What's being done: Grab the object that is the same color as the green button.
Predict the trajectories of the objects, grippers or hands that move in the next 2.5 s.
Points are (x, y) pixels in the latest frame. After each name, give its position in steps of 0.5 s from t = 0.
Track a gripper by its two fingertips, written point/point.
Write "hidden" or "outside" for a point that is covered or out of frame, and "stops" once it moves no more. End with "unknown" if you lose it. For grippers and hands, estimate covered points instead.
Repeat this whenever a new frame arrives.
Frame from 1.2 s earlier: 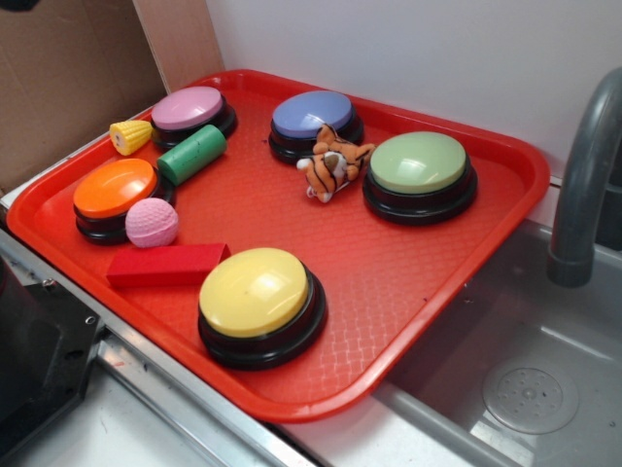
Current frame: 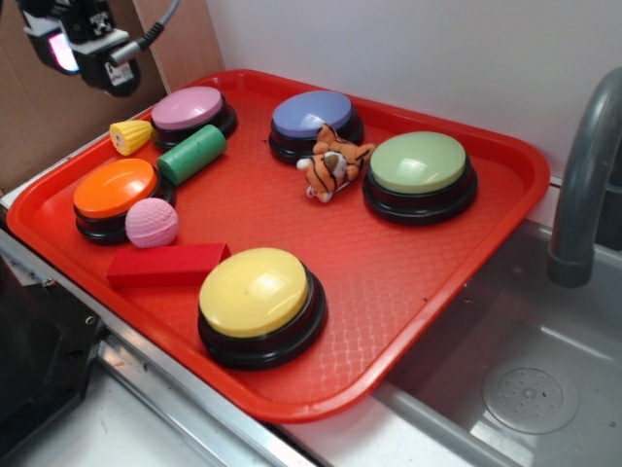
green cylinder: (191, 155) (191, 155) (193, 156) (195, 158) (204, 144) (215, 117)
robot's right gripper: (82, 76)/(124, 93) (122, 129)/(168, 145) (156, 167)/(202, 182) (178, 171)/(216, 186) (188, 168)/(221, 181) (208, 134)/(240, 148)

